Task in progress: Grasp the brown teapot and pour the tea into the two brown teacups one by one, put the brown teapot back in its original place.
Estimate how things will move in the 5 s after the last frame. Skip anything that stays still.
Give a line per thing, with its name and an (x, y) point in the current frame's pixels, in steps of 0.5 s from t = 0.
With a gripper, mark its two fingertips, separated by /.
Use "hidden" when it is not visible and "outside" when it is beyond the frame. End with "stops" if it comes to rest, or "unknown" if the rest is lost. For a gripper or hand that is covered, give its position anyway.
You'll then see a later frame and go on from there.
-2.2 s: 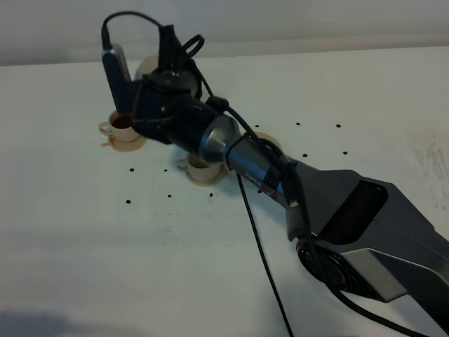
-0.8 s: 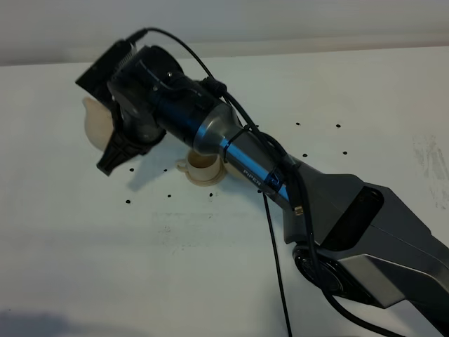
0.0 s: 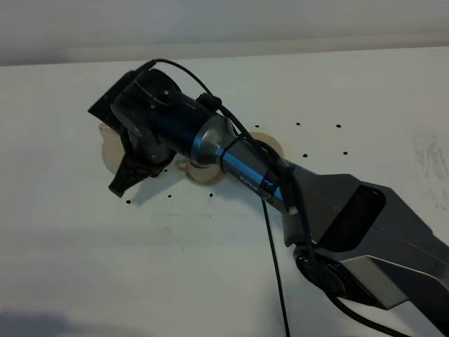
brown teapot: (129, 152) (158, 149) (187, 146) (232, 152) (241, 152) (247, 145) (248, 139) (246, 138) (242, 137) (241, 135) (238, 130)
black robot gripper: (146, 169)/(152, 164) (175, 168)/(181, 163) (203, 167)/(210, 162) (253, 170)/(259, 165) (267, 163)/(270, 157) (273, 148)/(274, 141) (274, 139)/(274, 132) (272, 135)/(271, 128) (269, 132)/(268, 125) (267, 127)/(264, 120) (264, 121)/(261, 115)

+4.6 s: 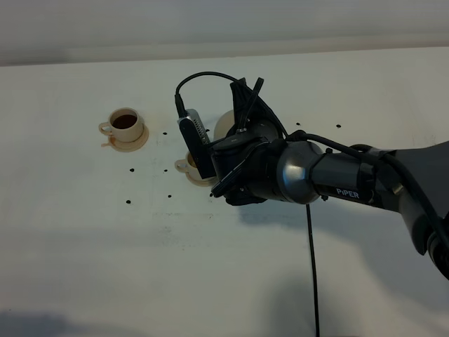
brown teapot: (241, 134) (238, 129) (236, 126) (235, 124) (234, 123) (236, 122) (236, 121) (236, 120) (240, 124) (245, 130) (248, 140)
black robot gripper: (267, 126)/(264, 119) (263, 120)/(260, 114) (261, 115)/(257, 110) (259, 112)/(254, 107) (258, 109)/(253, 104) (259, 108)/(254, 103) (258, 106)/(253, 101) (257, 105)/(253, 100) (263, 113)/(259, 108) (271, 124)/(267, 117) (276, 140)/(275, 133)

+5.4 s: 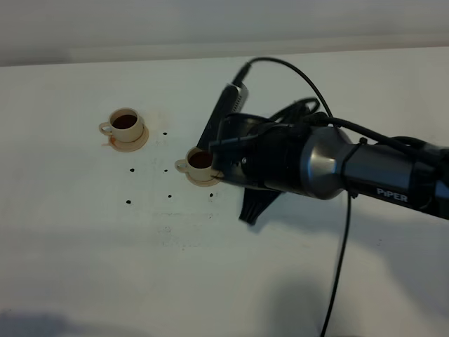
brown teapot: (248, 160) (228, 199) (251, 177) (275, 154) (270, 145) (264, 141) (257, 146) stops
black robot gripper: (276, 168)/(279, 161) (249, 219)/(255, 214) (270, 198)/(276, 192) (292, 176)/(298, 171) (286, 166)/(292, 161) (280, 162)/(286, 157) (274, 166)/(280, 161) (271, 168)/(277, 163) (267, 175)/(286, 161) (283, 197)/(316, 174) (354, 263)/(388, 239)

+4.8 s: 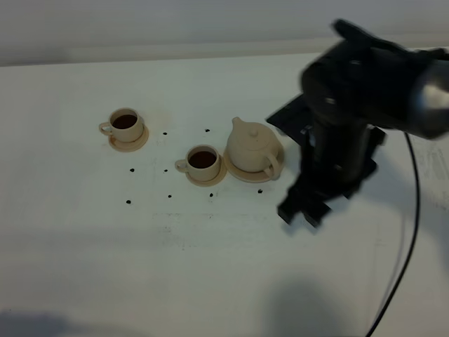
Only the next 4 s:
black robot gripper: (311, 220)/(347, 194) (415, 324)/(446, 302) outside outside outside outside outside outside outside

